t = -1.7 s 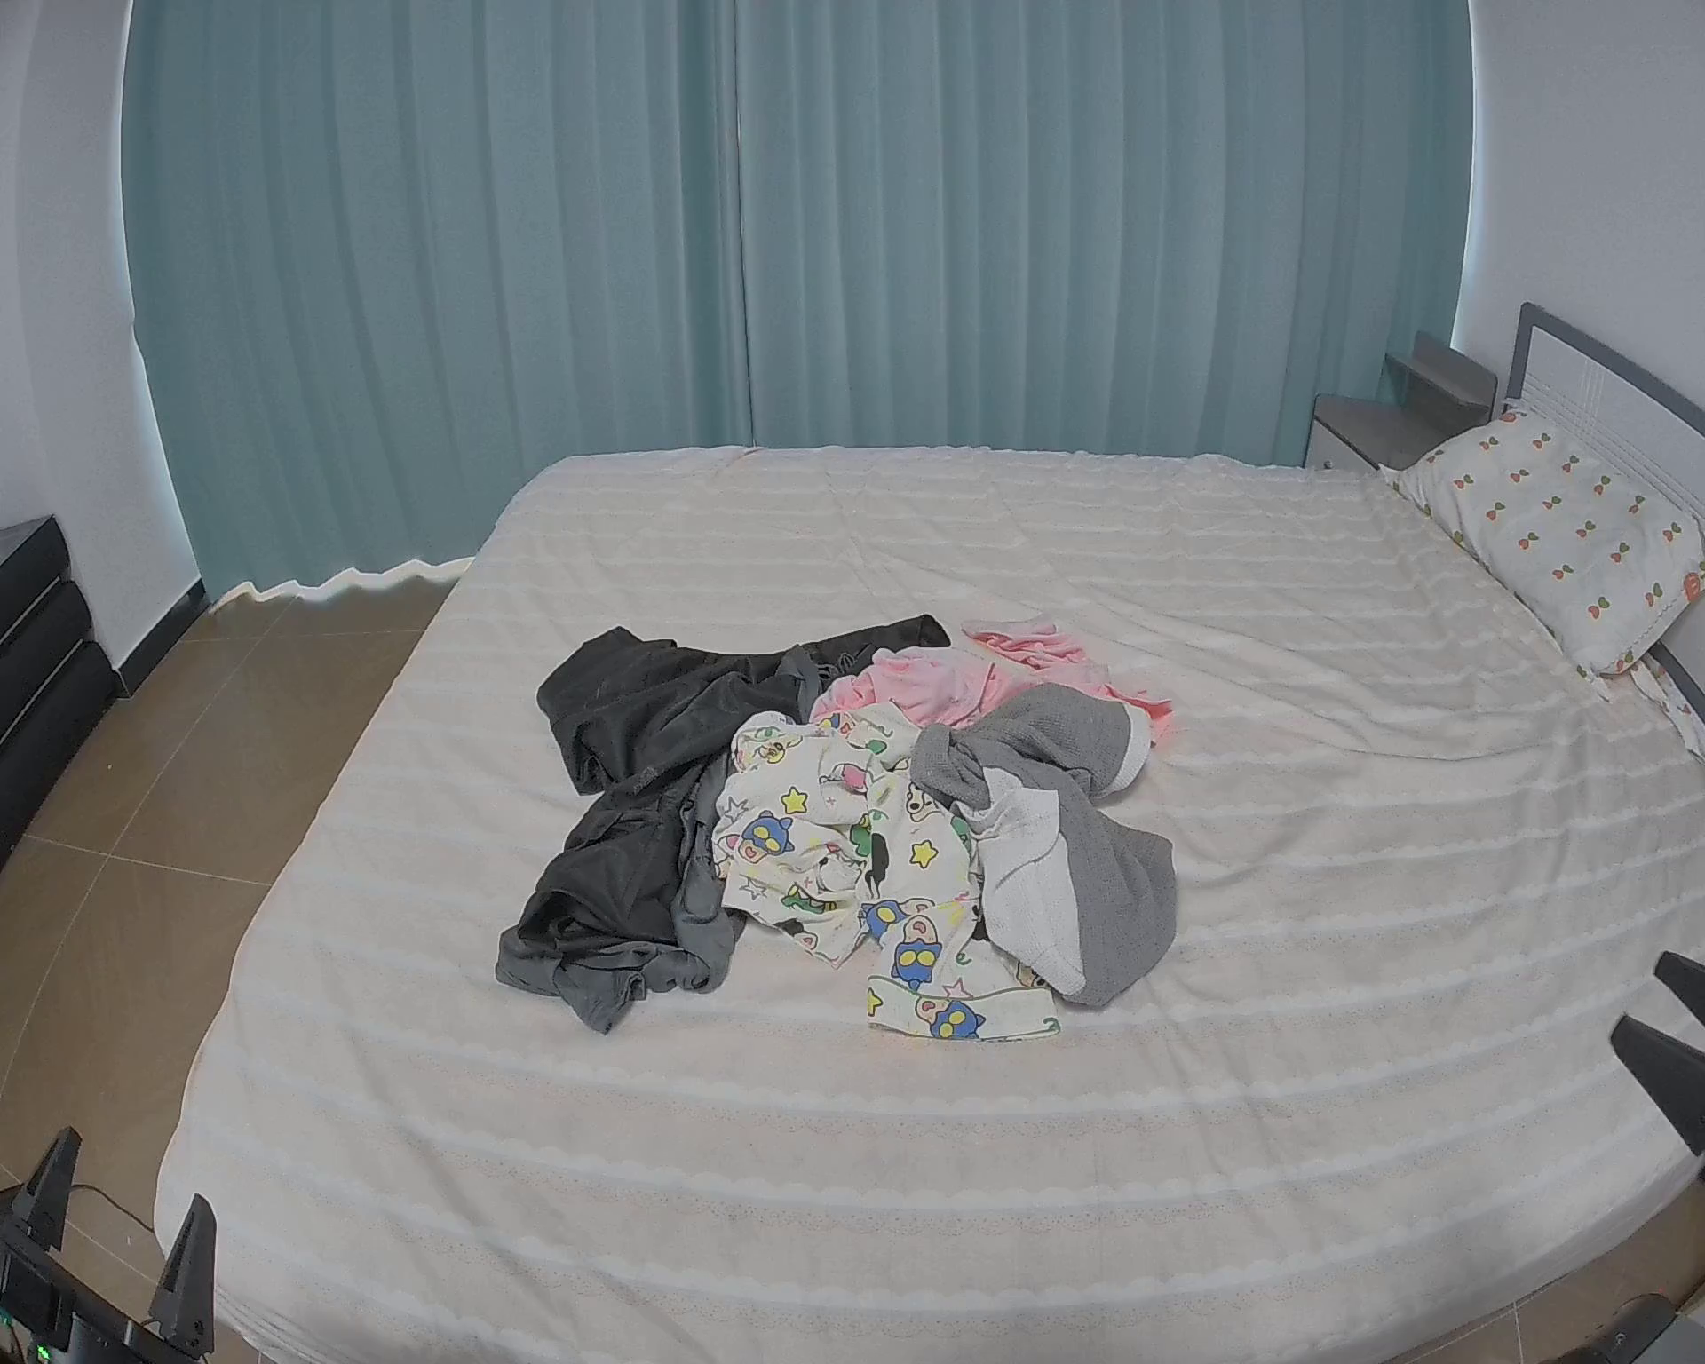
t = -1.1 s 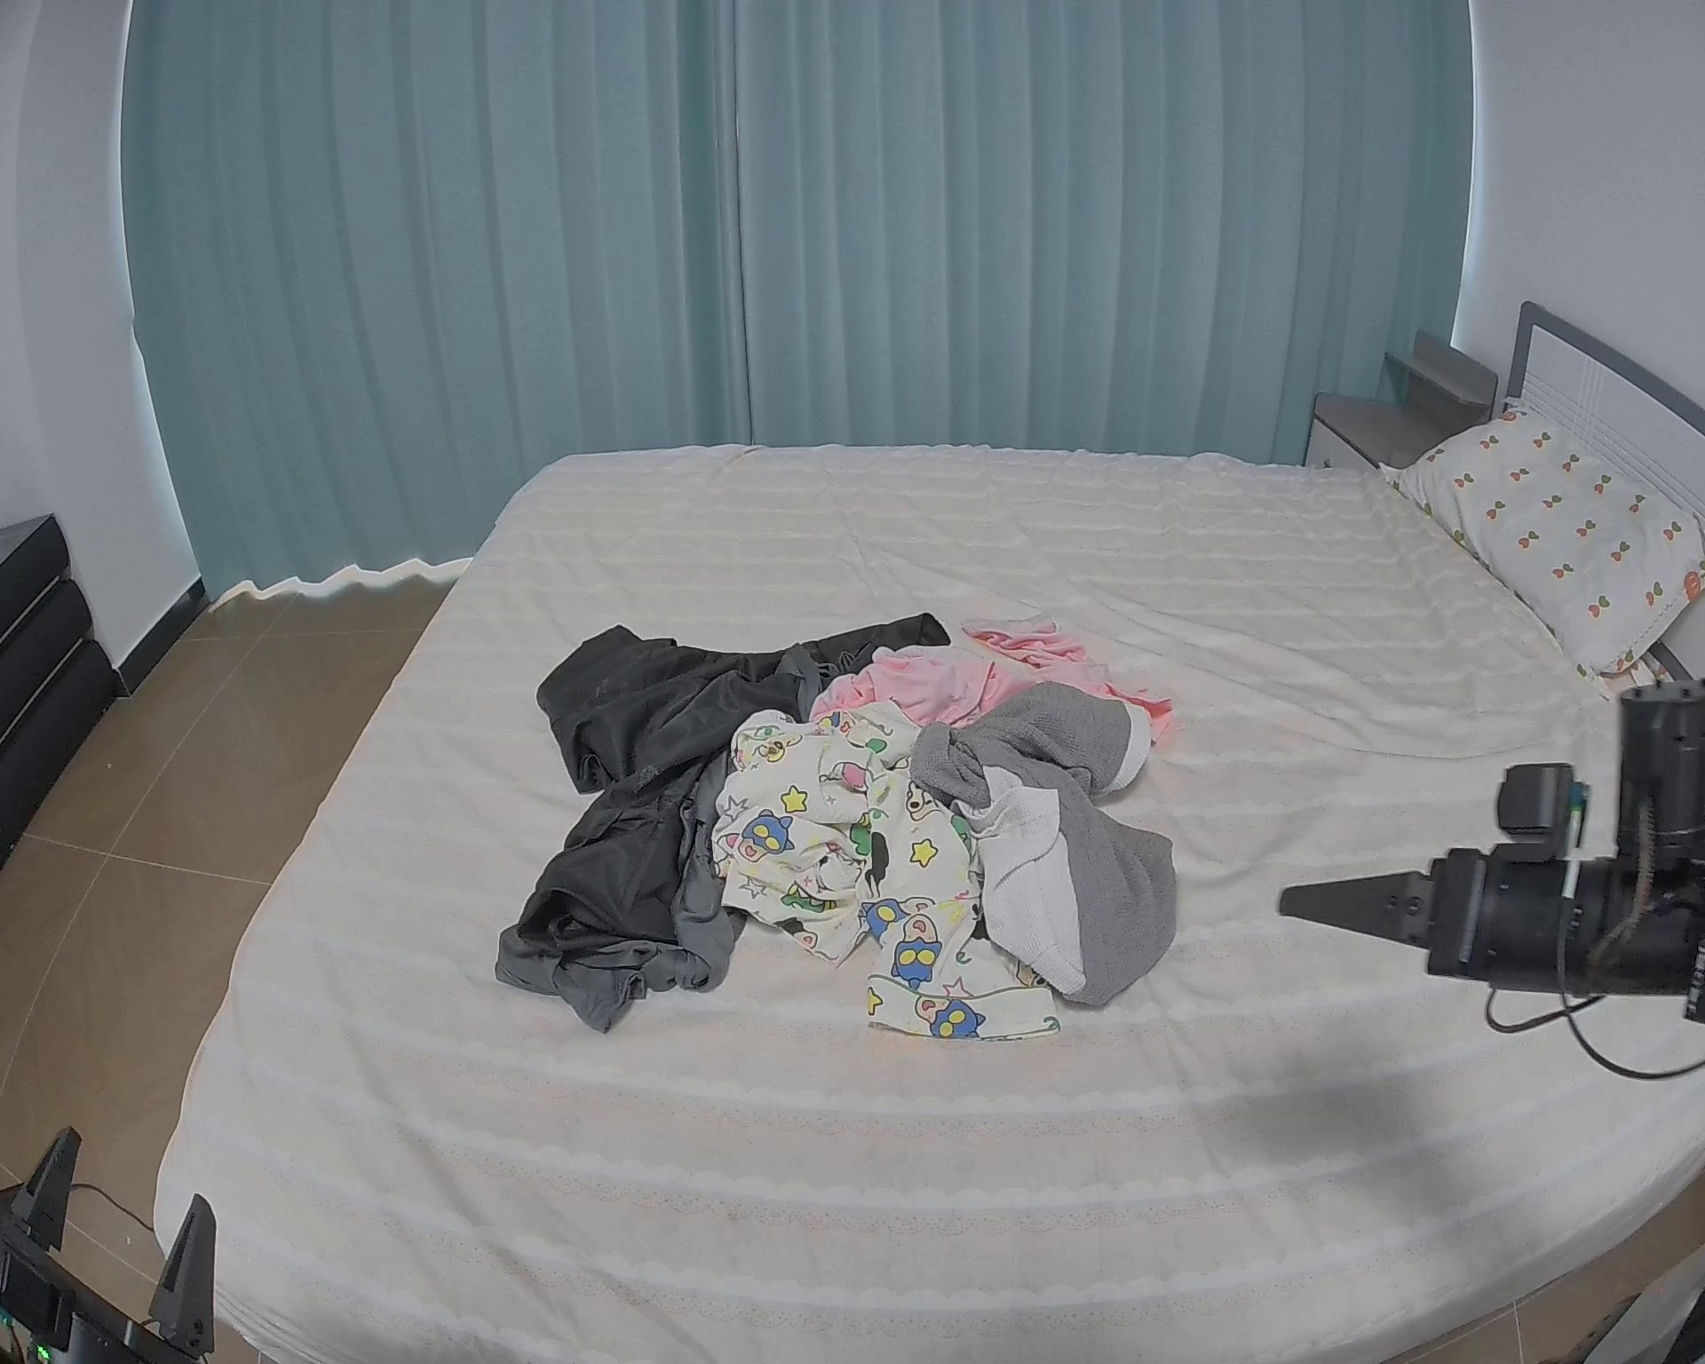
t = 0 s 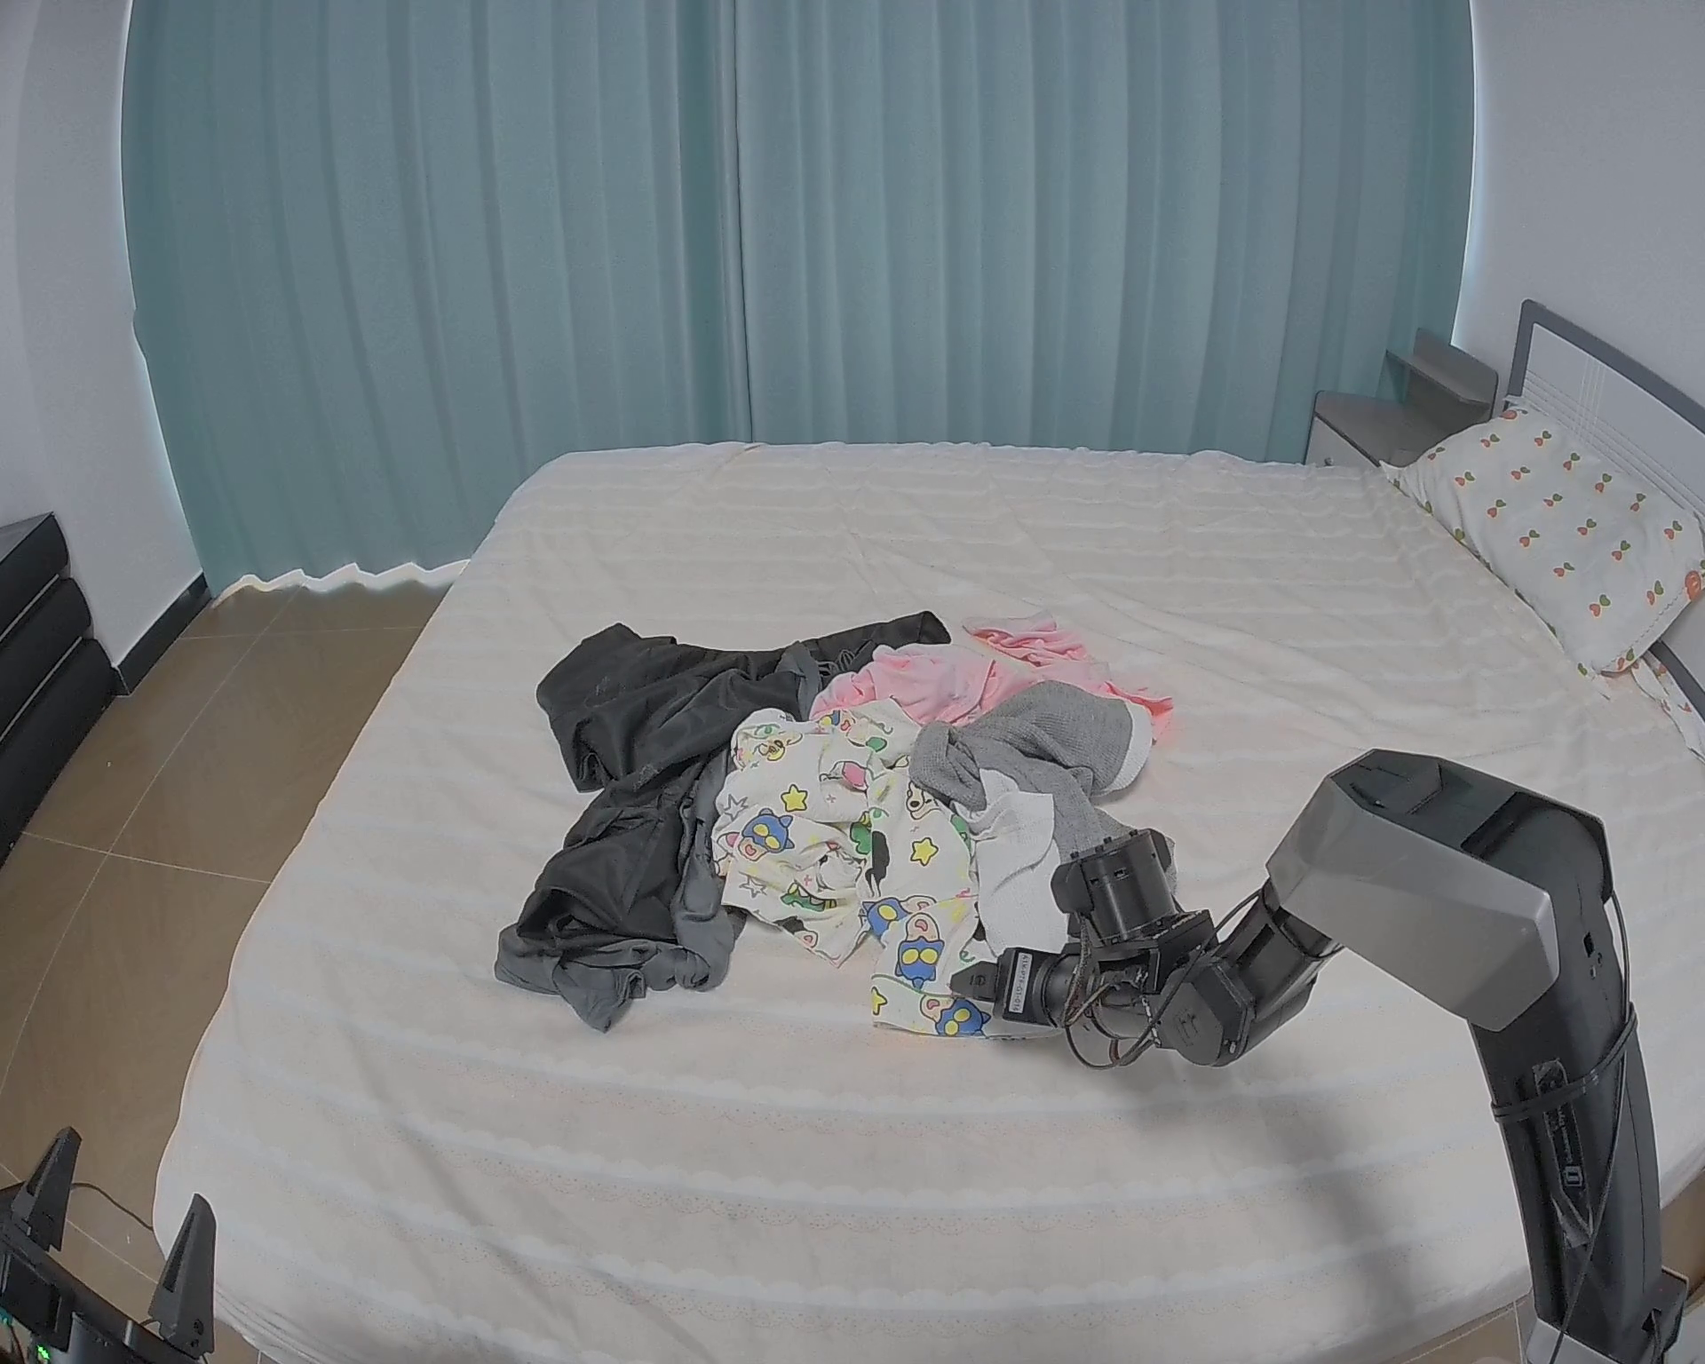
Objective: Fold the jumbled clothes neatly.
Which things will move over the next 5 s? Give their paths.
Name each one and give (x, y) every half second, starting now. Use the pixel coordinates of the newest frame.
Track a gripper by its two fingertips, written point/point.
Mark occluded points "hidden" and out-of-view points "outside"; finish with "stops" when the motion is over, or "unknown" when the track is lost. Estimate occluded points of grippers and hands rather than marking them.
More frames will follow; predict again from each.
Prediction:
cartoon-print pajama shirt: (869, 866) (869, 866) (869, 866) (869, 866) (869, 866) (869, 866) (869, 866) (873, 870) (893, 890) (934, 897) (1016, 842)
robot's left gripper: (79, 1135)/(201, 1200) (79, 1135)/(201, 1200) (79, 1135)/(201, 1200) (79, 1135)/(201, 1200) (79, 1135)/(201, 1200) (79, 1135)/(201, 1200) (79, 1135)/(201, 1200) (79, 1135)/(201, 1200) (79, 1135)/(201, 1200) (79, 1135)/(201, 1200) (38, 1090)/(144, 1159)
robot's right gripper: (964, 979)/(1066, 997) (991, 987)/(1097, 1008) (949, 1006)/(1058, 1025) (963, 1014)/(1071, 1032) (959, 987)/(1067, 1007) (906, 985)/(1015, 1005) (959, 1005)/(965, 1006) (984, 1026)/(990, 1027) (1055, 1054)/(1061, 1056) (1175, 944)/(1180, 946) (1270, 694)/(1273, 698)

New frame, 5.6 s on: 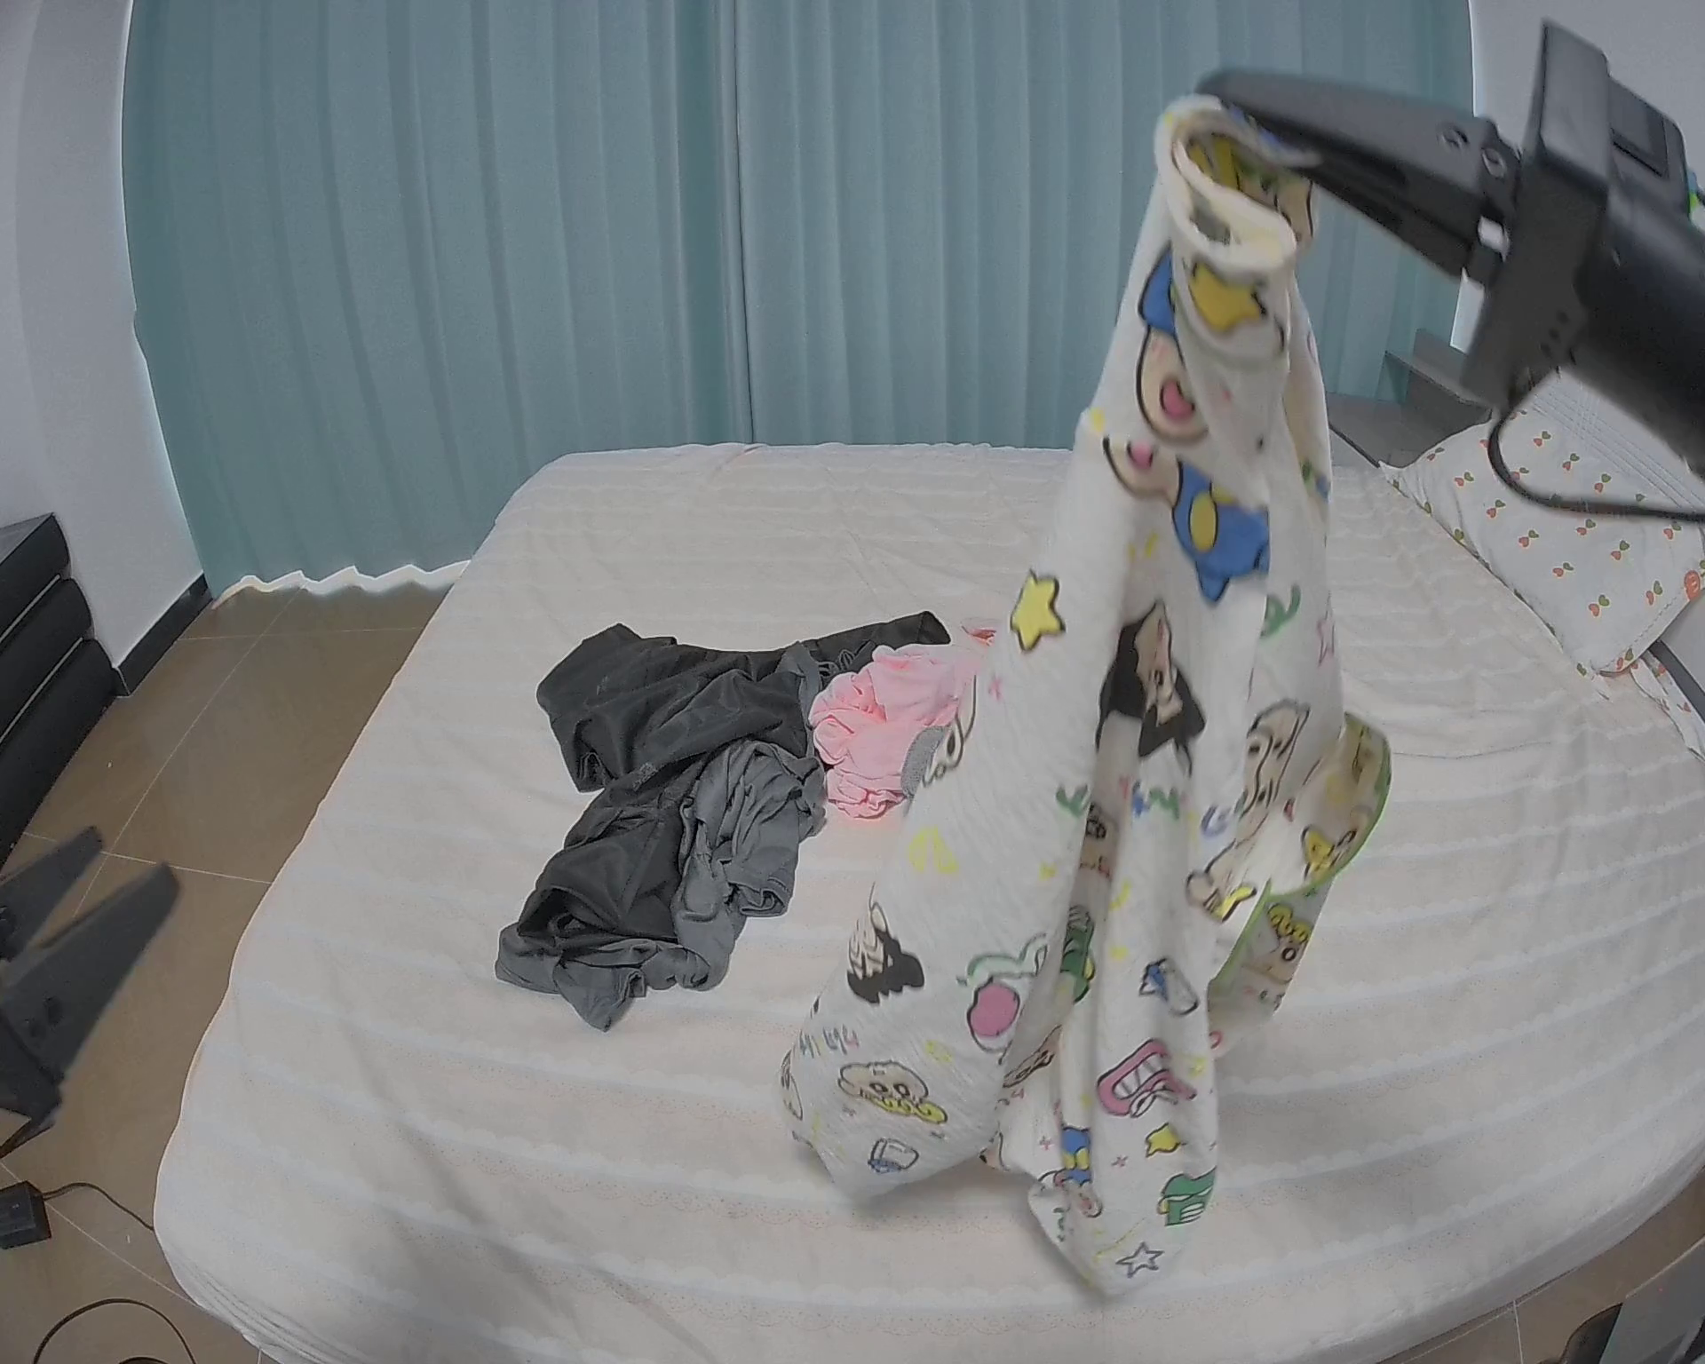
cartoon-print pajama shirt: (1124, 759) (1054, 750) (983, 740) (916, 741) (911, 754) (930, 762) (948, 820) (983, 895) (912, 785) (909, 824) (919, 879)
robot's left gripper: (144, 844)/(222, 881) (616, 1089)/(743, 1192) (707, 1049)/(847, 1113) (801, 1055)/(935, 1089) (820, 1052)/(953, 1074) (854, 1078)/(901, 1084) (827, 1108)/(833, 1109) (642, 960)/(647, 960) (510, 598)/(515, 595) (515, 632)/(520, 629) (538, 769)/(543, 767)
robot's right gripper: (1182, 14)/(1186, 27) (1005, 15)/(1011, 26) (911, 115)/(918, 126) (835, 139)/(843, 151) (835, 185)/(843, 196) (890, 206)/(897, 217) (978, 306)/(984, 315) (1196, 544)/(1202, 551) (1285, 471)/(1289, 478) (1289, 478)/(1292, 486) (1289, 567)/(1292, 576)

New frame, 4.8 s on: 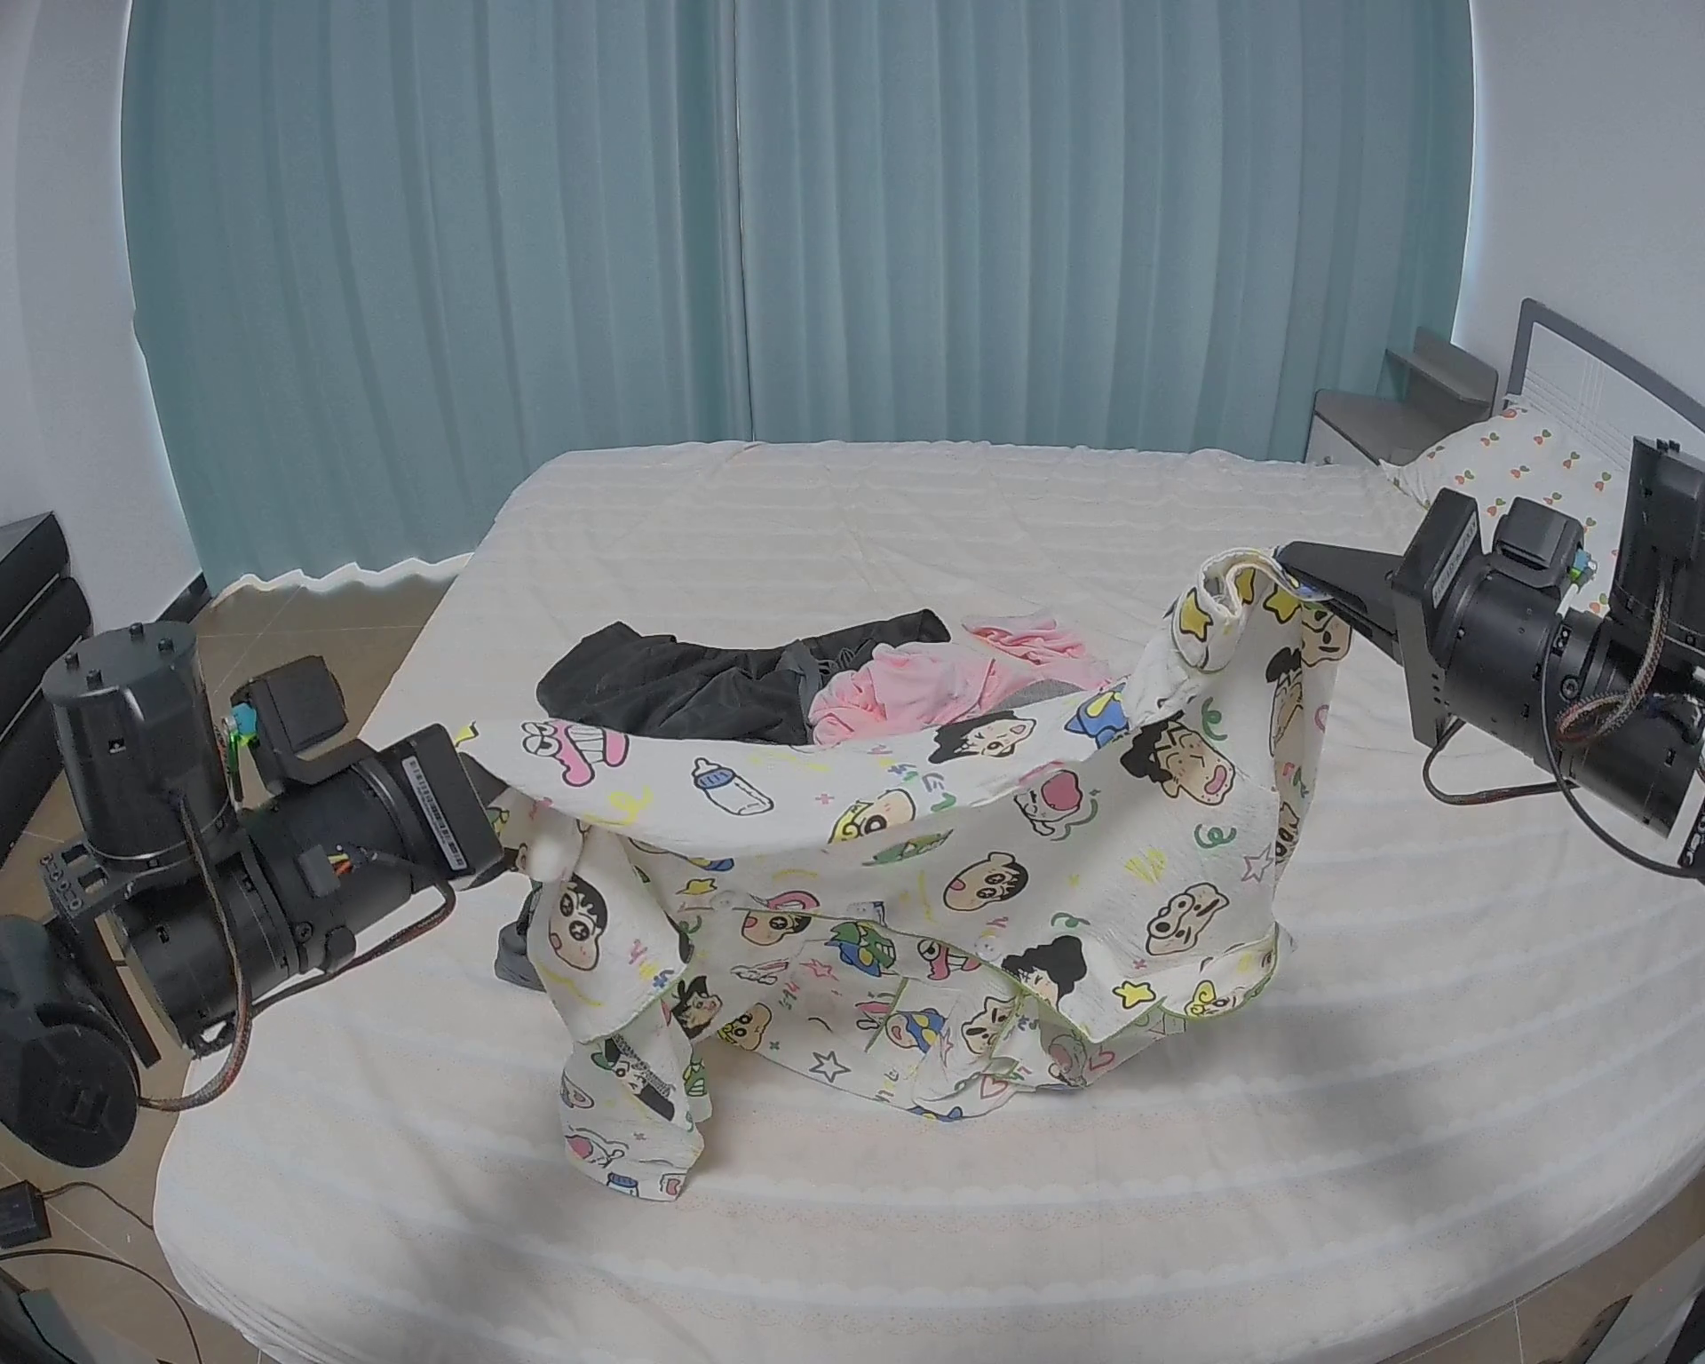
cartoon-print pajama shirt: (922, 877) (930, 863) (974, 846) (1005, 844) (1015, 848) (1026, 852) (1052, 831) (1060, 834) (1066, 840) (1067, 855) (1077, 869)
robot's left gripper: (537, 754)/(542, 752) (537, 778)/(543, 776) (524, 765)/(529, 763) (537, 745)/(542, 742) (586, 746)/(591, 743) (641, 711)/(647, 708) (661, 702)/(667, 699) (672, 709)/(678, 706) (658, 702)/(664, 699) (644, 736)/(650, 733) (596, 743)/(602, 740)
robot's right gripper: (1288, 560)/(1290, 568) (1290, 577)/(1292, 585) (1361, 411)/(1362, 421) (1380, 385)/(1379, 396) (1388, 396)/(1388, 406) (1417, 362)/(1417, 372) (1438, 330)/(1438, 340) (1454, 331)/(1454, 341) (1469, 340)/(1469, 351) (1495, 364)/(1494, 374) (1576, 397)/(1573, 406)

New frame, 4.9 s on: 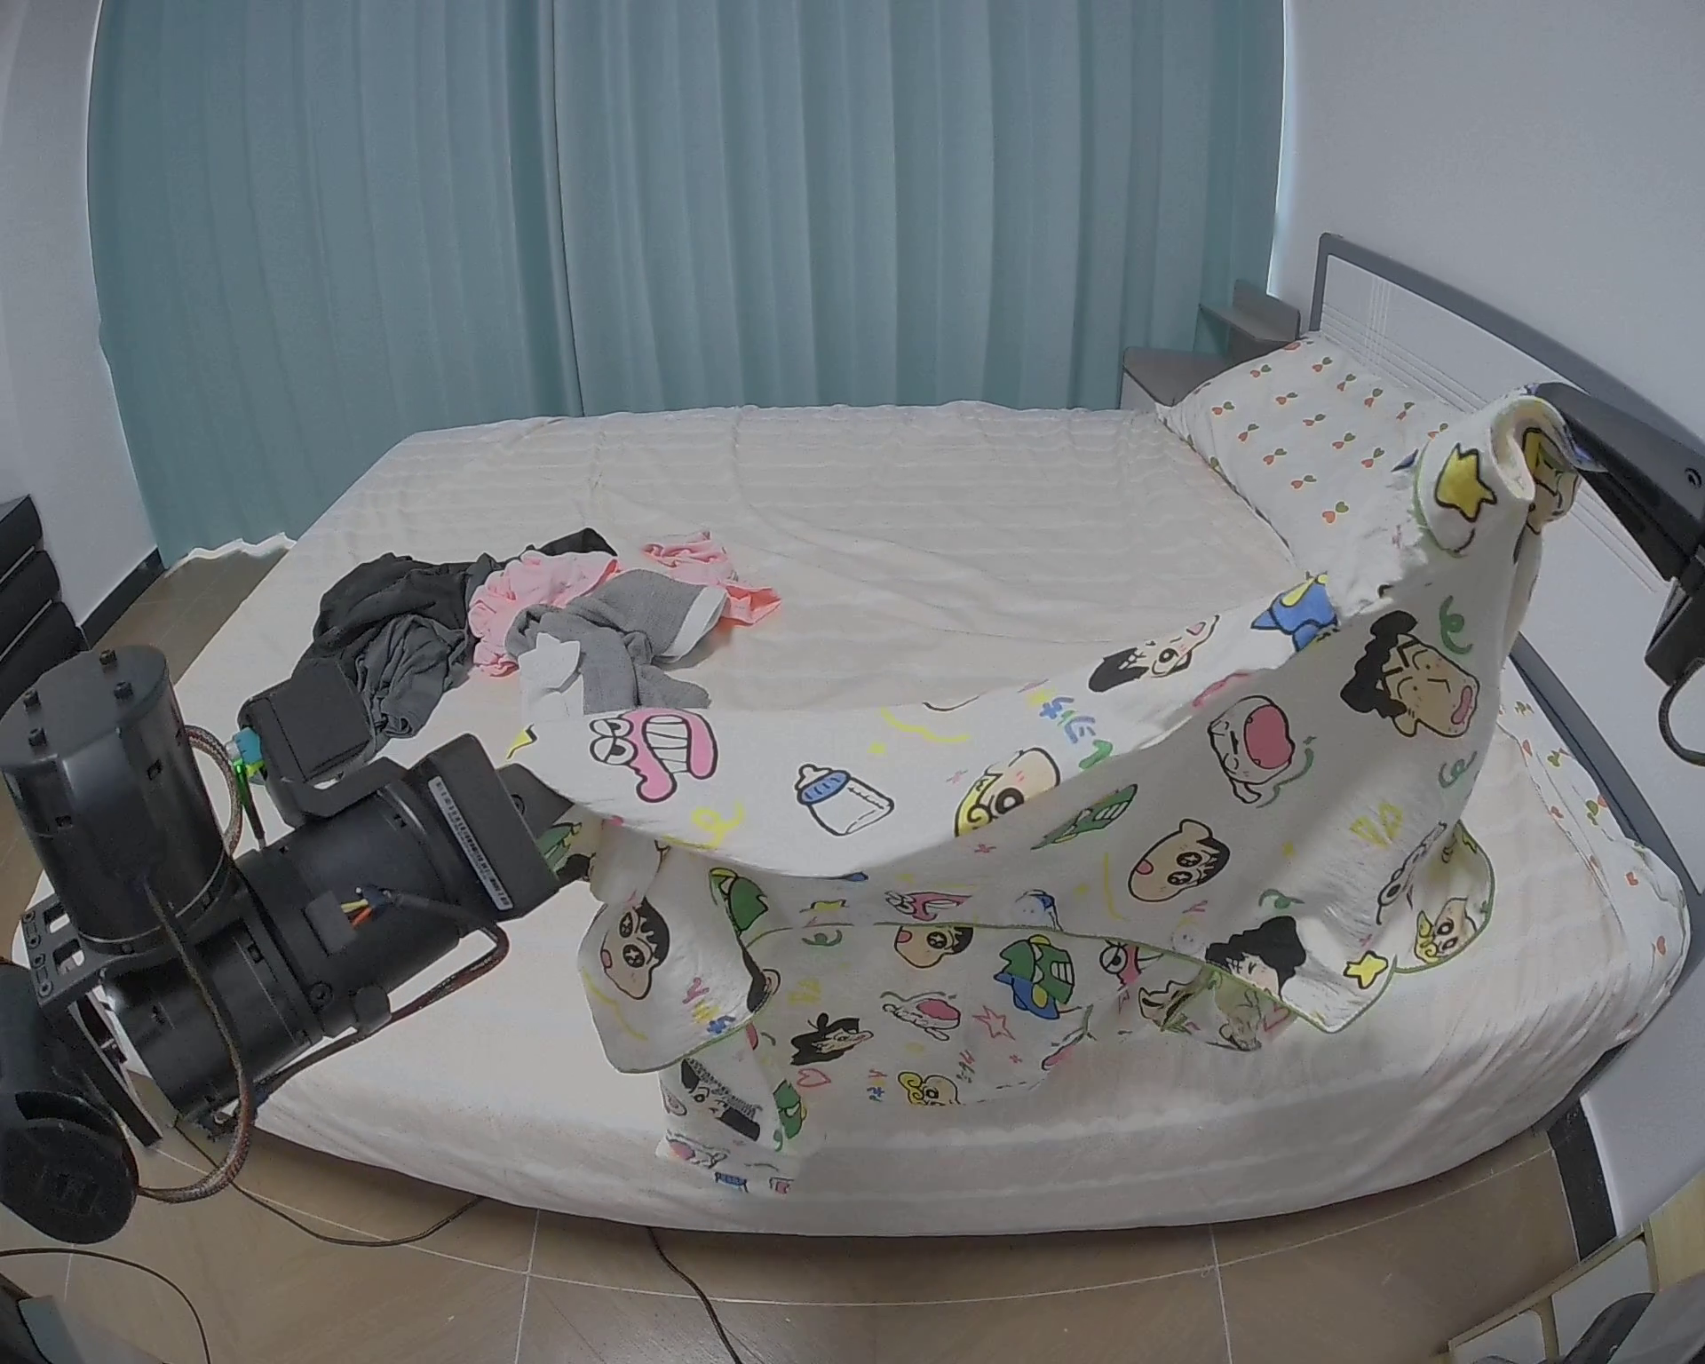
cartoon-print pajama shirt: (1074, 863) (1091, 894) (1075, 931) (1044, 950) (1040, 949) (1025, 962) (1000, 1010) (988, 1059) (973, 1083) stops
robot's left gripper: (606, 744)/(612, 741) (574, 733)/(579, 730) (609, 829)/(614, 827) (628, 871)/(634, 869) (661, 824)/(667, 822) (684, 796)/(689, 793) (715, 807)/(720, 805) (731, 835)/(736, 834) (696, 845)/(764, 827) (620, 802)/(718, 765) (584, 856)/(681, 810)
robot's right gripper: (1554, 394)/(1551, 403) (1600, 397)/(1597, 407) (1512, 474)/(1510, 483) (1445, 510)/(1445, 518) (1397, 502)/(1398, 509) (1338, 506)/(1339, 512) (1265, 589)/(1268, 595) (1205, 698)/(1208, 702) (1164, 726)/(1180, 744) (1158, 693)/(1213, 761) (1239, 780)/(1297, 840)

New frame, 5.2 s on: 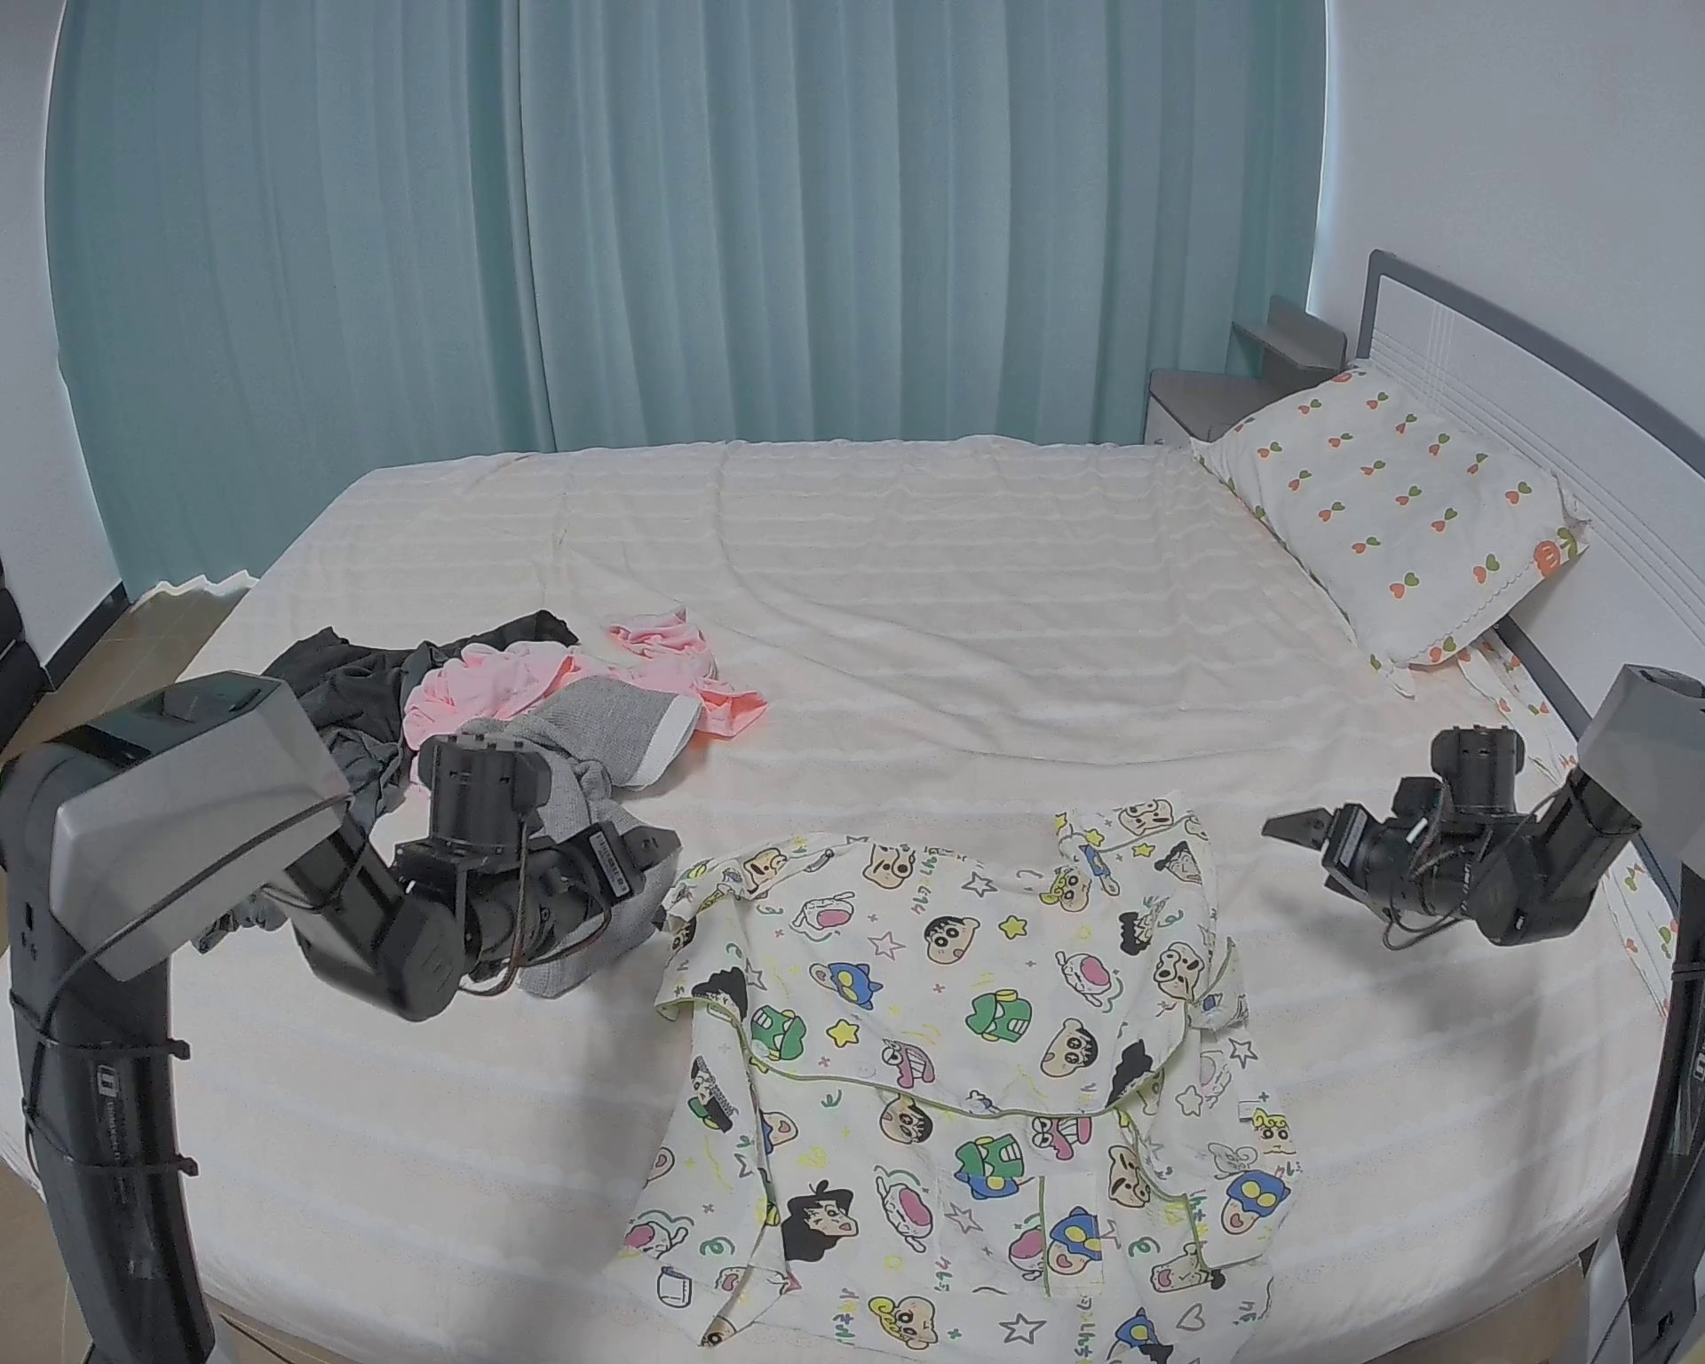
cartoon-print pajama shirt: (967, 1095) (967, 1095) (967, 1095) (967, 1095) (969, 1093) (976, 1091) (999, 1083) (1030, 1073) stops
robot's left gripper: (575, 911)/(670, 857) (601, 987)/(672, 900) (603, 993)/(669, 910) (603, 1017)/(671, 937) (601, 1030)/(669, 951) (599, 1035)/(668, 957) (597, 1041)/(667, 963) (598, 1043)/(668, 967) (626, 1069)/(706, 1002) (717, 1139)/(830, 1115) (770, 1149)/(897, 1143)
robot's right gripper: (1275, 848)/(1335, 896) (1269, 993)/(1336, 1006) (1219, 1049)/(1298, 1046) (1222, 1070)/(1256, 1066) (1240, 1065)/(1243, 1065) (1285, 1036)/(1288, 1035) (1345, 1001)/(1348, 1001) (1391, 971)/(1394, 971) (1372, 956)/(1437, 967) (1310, 949)/(1384, 979) (1248, 953)/(1318, 976)

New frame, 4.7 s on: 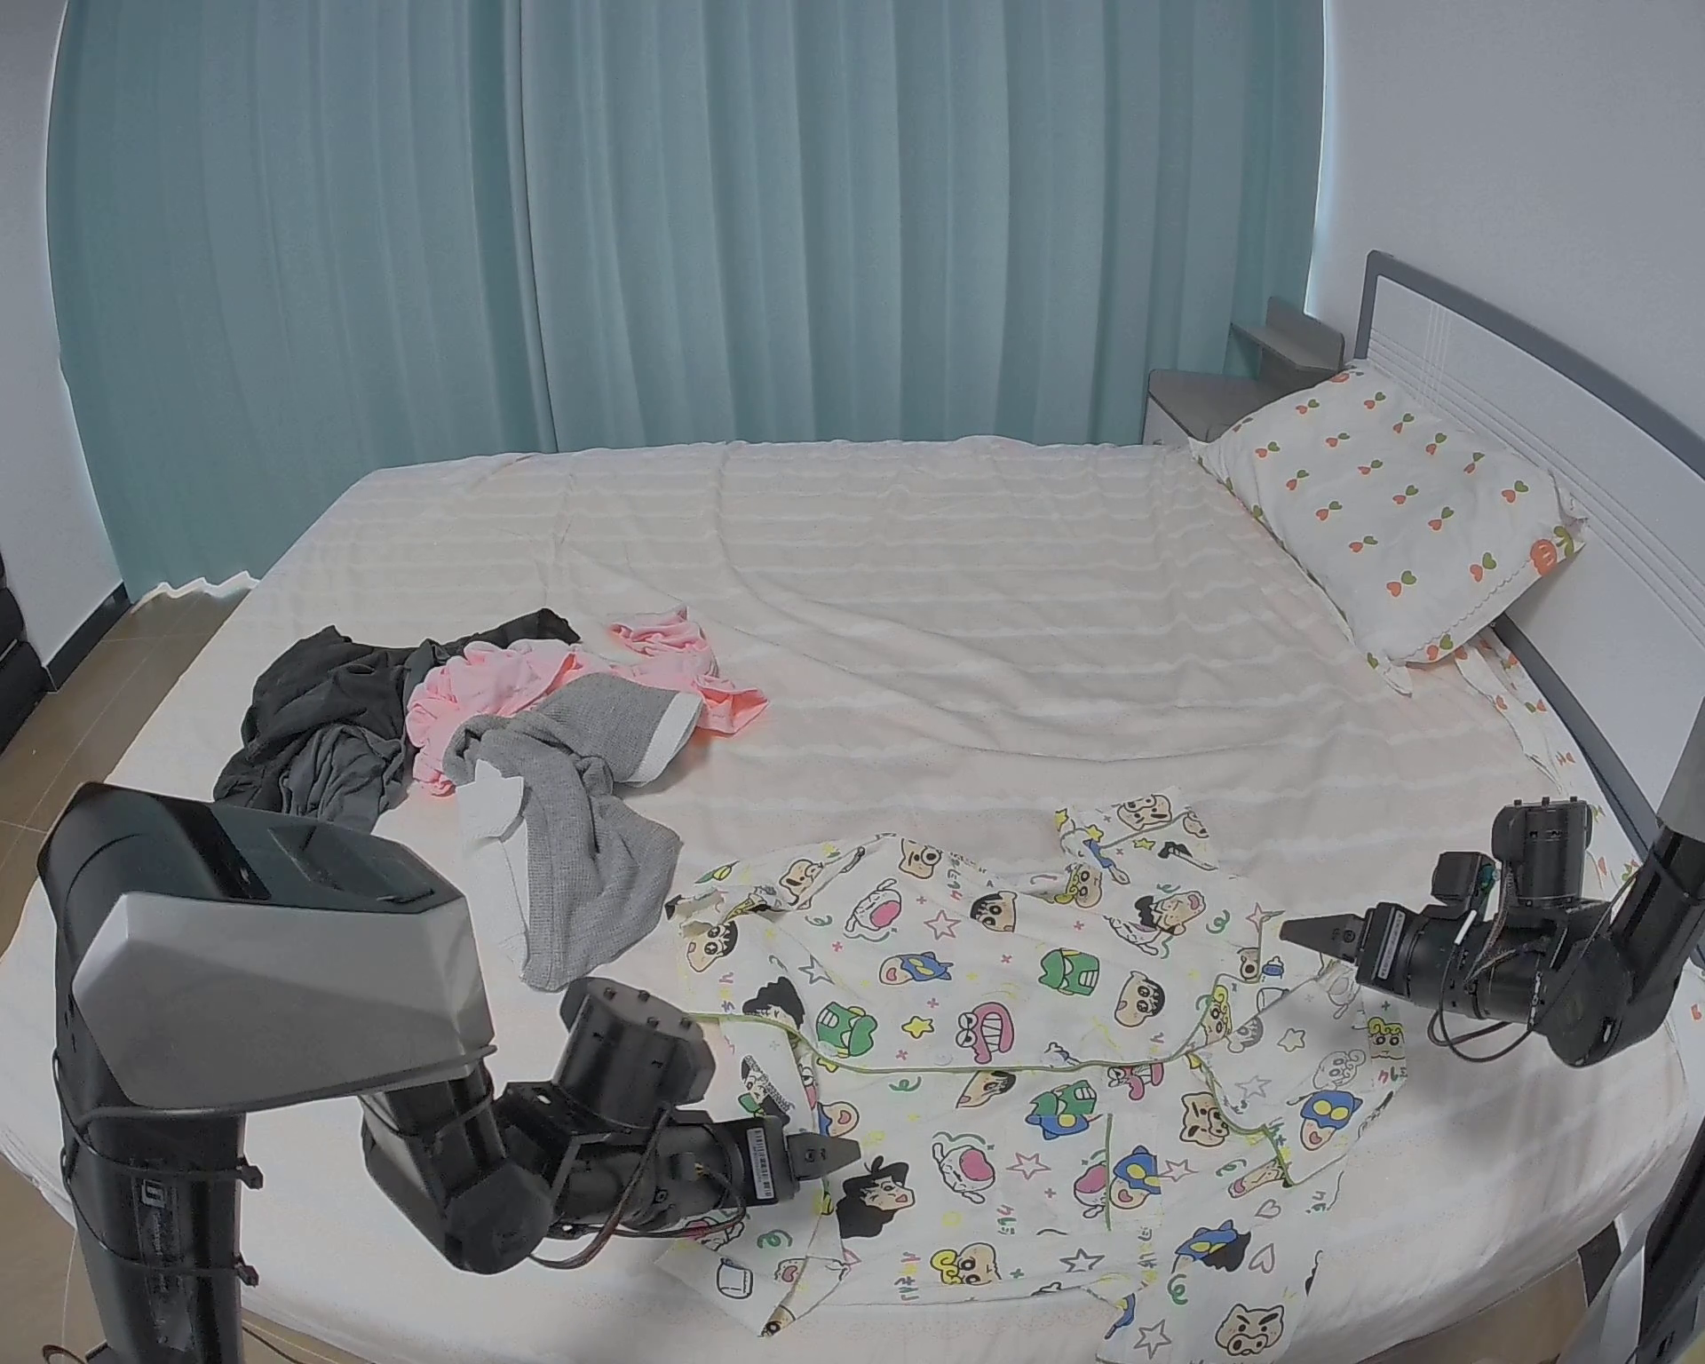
robot's left gripper: (735, 1164)/(856, 1149) (750, 1149)/(881, 1158) (724, 1125)/(854, 1151) (765, 1148)/(771, 1149) (706, 1155)/(712, 1156) (593, 1153)/(599, 1153) (559, 1165)/(564, 1165) (485, 1177)/(603, 1185) (529, 1117)/(652, 1147) (648, 1106)/(750, 1181) (705, 1157)/(794, 1233)
robot's right gripper: (1280, 926)/(1352, 955) (1235, 994)/(1306, 1015) (1225, 1027)/(1298, 1045) (1220, 1041)/(1293, 1058) (1220, 1047)/(1294, 1063) stops

